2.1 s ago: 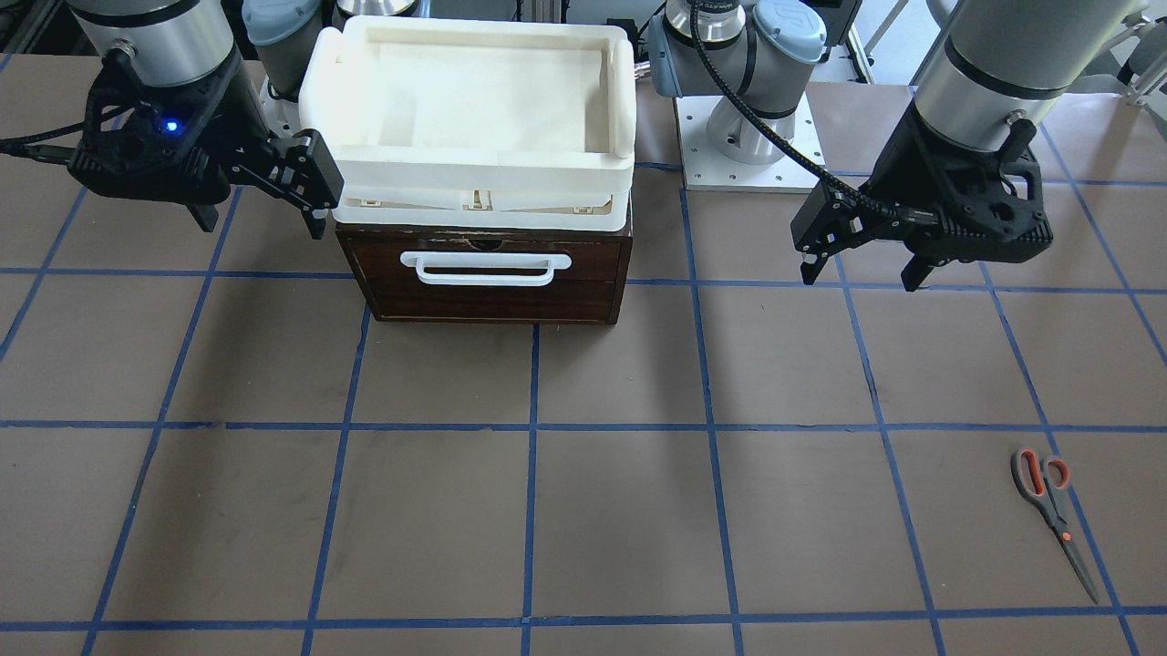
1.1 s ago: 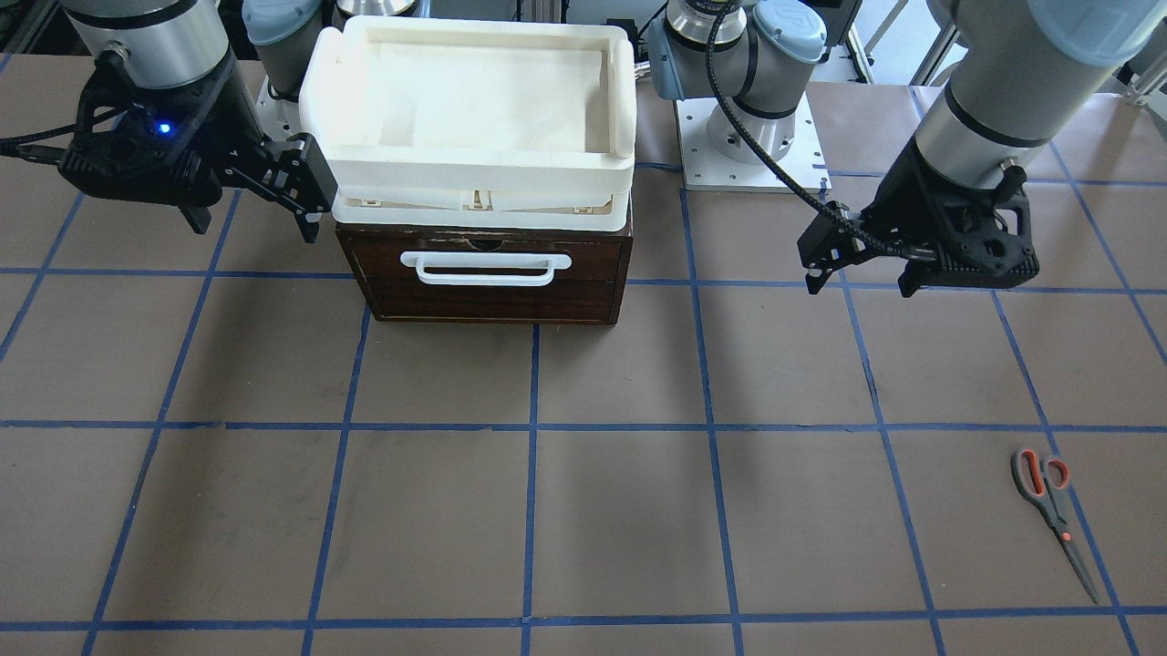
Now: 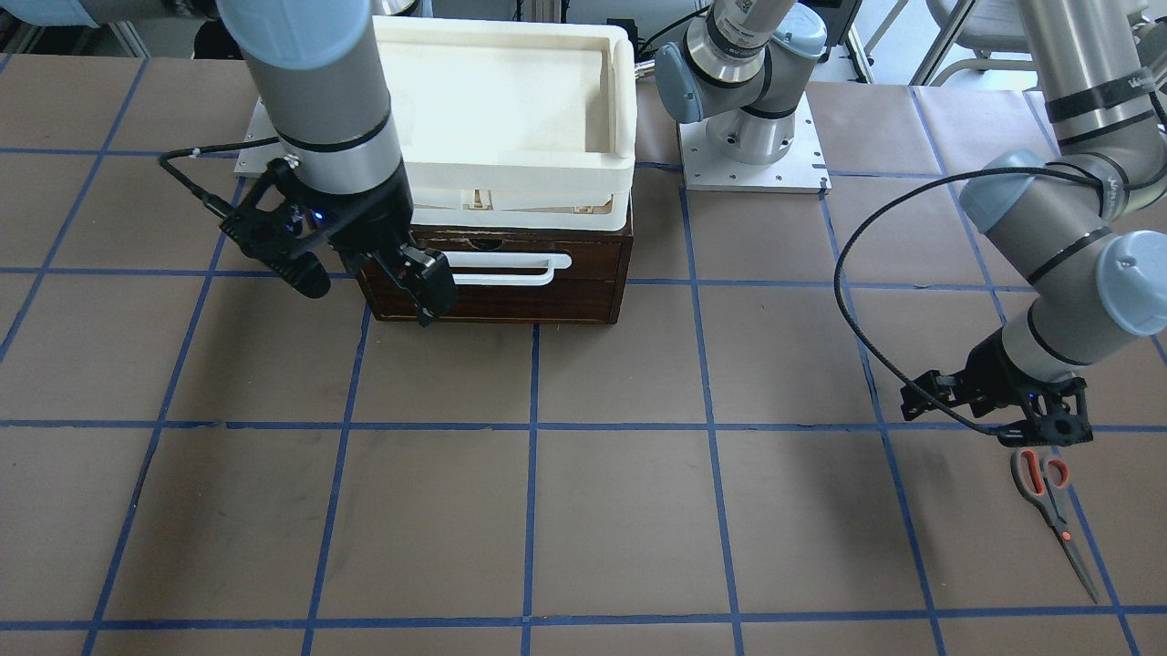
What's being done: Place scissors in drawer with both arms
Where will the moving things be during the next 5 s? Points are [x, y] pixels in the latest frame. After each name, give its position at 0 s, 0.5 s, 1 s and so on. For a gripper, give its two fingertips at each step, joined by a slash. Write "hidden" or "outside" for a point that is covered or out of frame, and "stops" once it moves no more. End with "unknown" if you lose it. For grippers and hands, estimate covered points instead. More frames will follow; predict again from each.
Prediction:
robot's left gripper: [982, 421]/[920, 426] [1070, 462]/[1006, 474] [1095, 500]/[1030, 512] [1095, 516]/[1031, 523] [1087, 521]/[1026, 526] [1079, 518]/[1023, 523] [1073, 518]/[1022, 522] [1060, 519]/[1031, 521] [1054, 517]/[1031, 519] [1067, 517]/[1046, 518] [1073, 511]/[1051, 511]
robot's right gripper: [442, 326]/[382, 273] [489, 344]/[450, 281] [507, 347]/[484, 280] [499, 330]/[481, 262] [496, 323]/[478, 255] [495, 324]/[478, 257] [495, 328]/[479, 262] [496, 332]/[479, 266] [496, 337]/[478, 271] [498, 354]/[477, 289] [501, 366]/[475, 302]

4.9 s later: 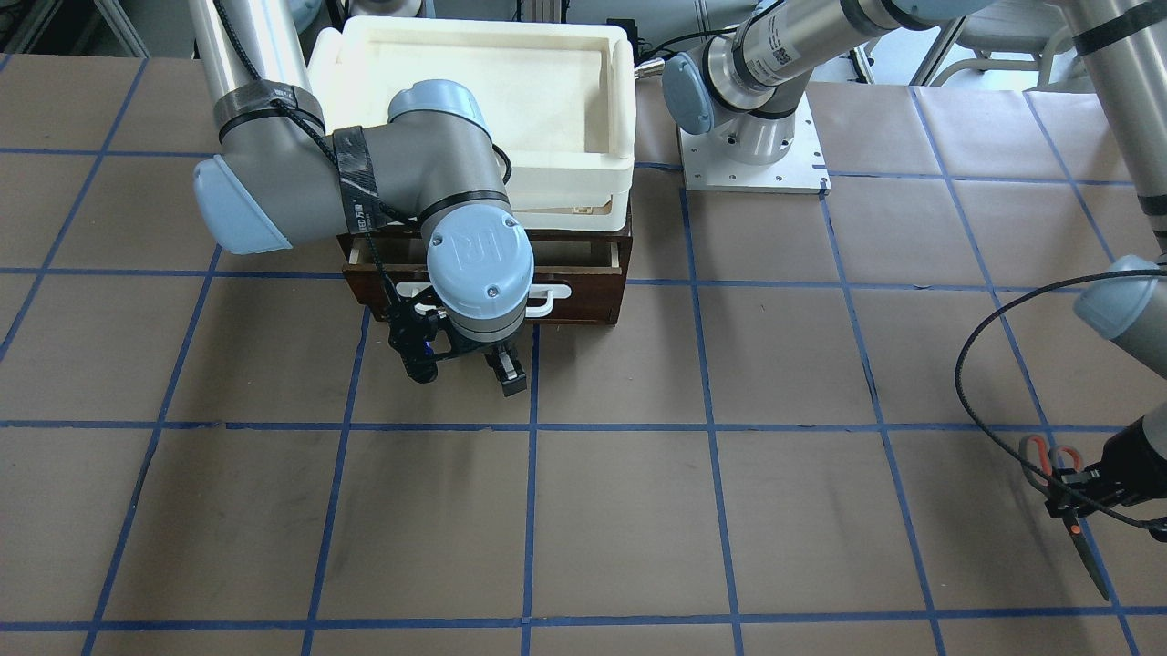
orange-handled scissors: [1067, 501] [1000, 489] [934, 476] [878, 459] [830, 438] [773, 409] [734, 376] [705, 348] [690, 344] [670, 338] [628, 326]
wooden drawer with white handle: [485, 241] [484, 252] [484, 263] [483, 272] [482, 281] [481, 294] [482, 302] [483, 309] [480, 317] stops
robot's left gripper: [1073, 513]/[1051, 513] [1048, 499]/[1023, 494] [963, 491]/[936, 477] [868, 461]/[846, 439] [825, 441]/[809, 417] [764, 421]/[755, 395] [710, 379]/[705, 353] [689, 359]/[685, 334] [678, 356]/[675, 331] [653, 349]/[651, 324] [596, 332]/[596, 307]
robot's right gripper: [501, 364]/[476, 300] [500, 380]/[472, 316] [504, 399]/[475, 335] [505, 416]/[475, 351] [506, 428]/[473, 364] [505, 444]/[471, 379] [507, 453]/[471, 389] [510, 464]/[473, 399] [496, 473]/[459, 408] [489, 474]/[451, 409] [487, 449]/[438, 386]

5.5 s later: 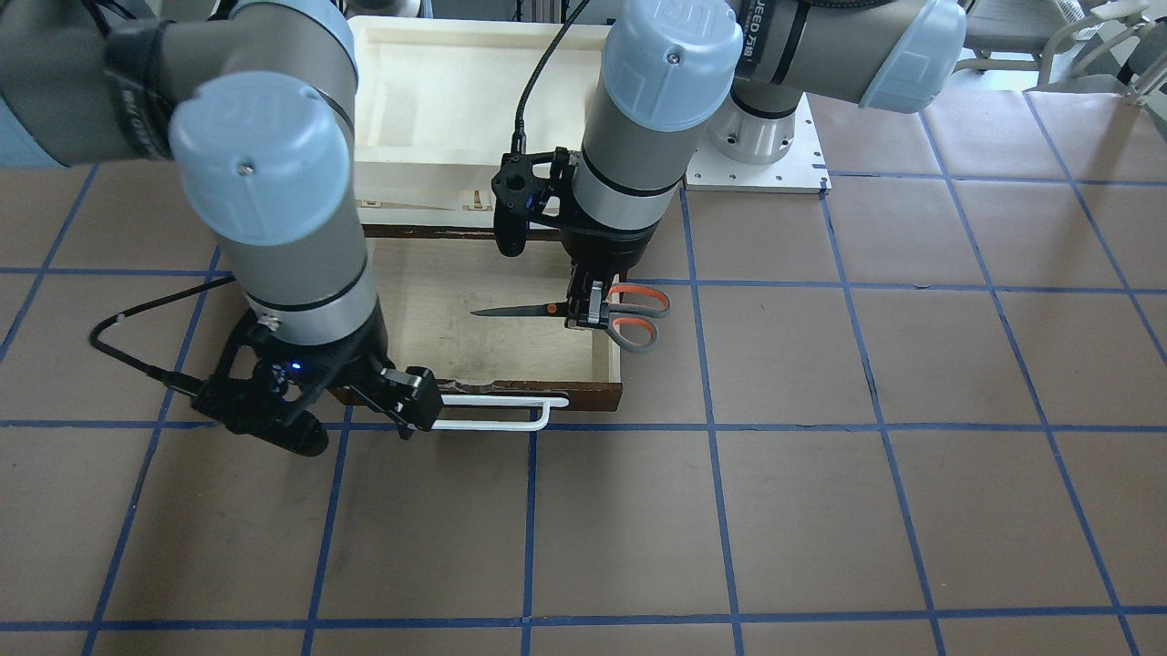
orange-handled scissors: [587, 313] [542, 312] [499, 310] [489, 308] [490, 319] stops
robot's left gripper: [571, 324]/[572, 300] [510, 320]/[513, 297] [487, 317]/[489, 295] [475, 316]/[477, 294] [475, 316]/[476, 293] [473, 326]/[477, 268] [485, 323]/[485, 263] [603, 323]/[565, 263] [753, 257]/[657, 223] [861, 226]/[760, 226] [854, 216]/[761, 226]
robot's right gripper: [401, 426]/[314, 394] [341, 347]/[232, 346] [335, 315]/[225, 320] [328, 309]/[221, 316] [329, 288]/[223, 294] [330, 270]/[224, 277] [327, 266]/[222, 270] stops

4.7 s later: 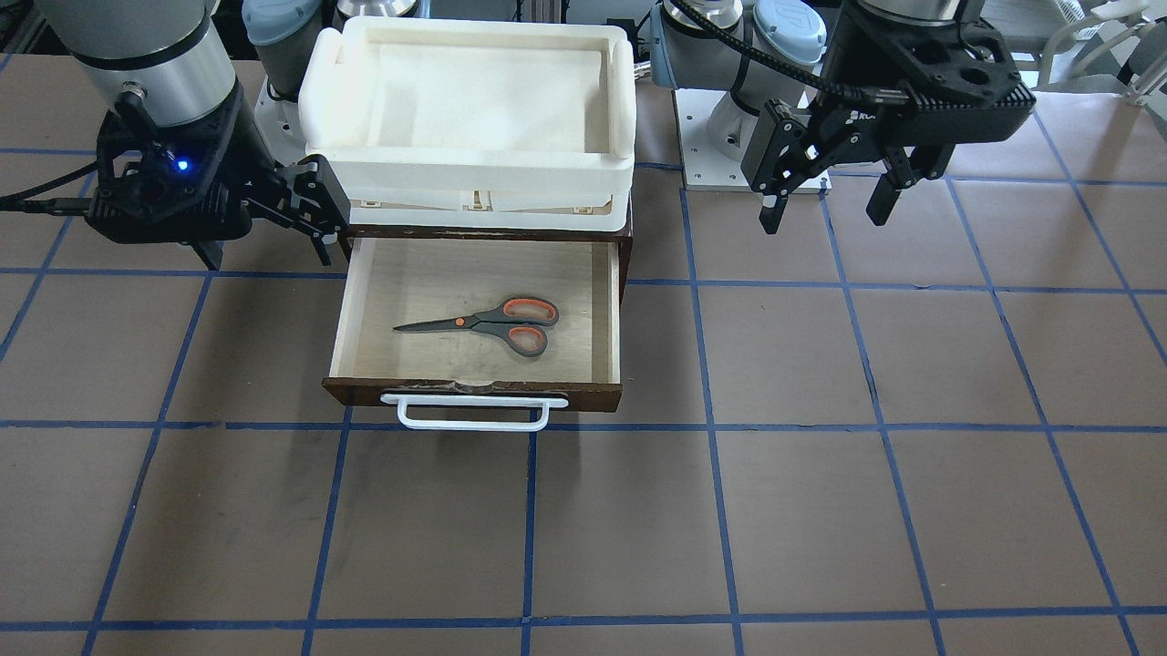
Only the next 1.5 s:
robot's left gripper: [868, 222]/[770, 229] [846, 217]/[754, 226] [838, 211]/[746, 213] [834, 213]/[742, 213]

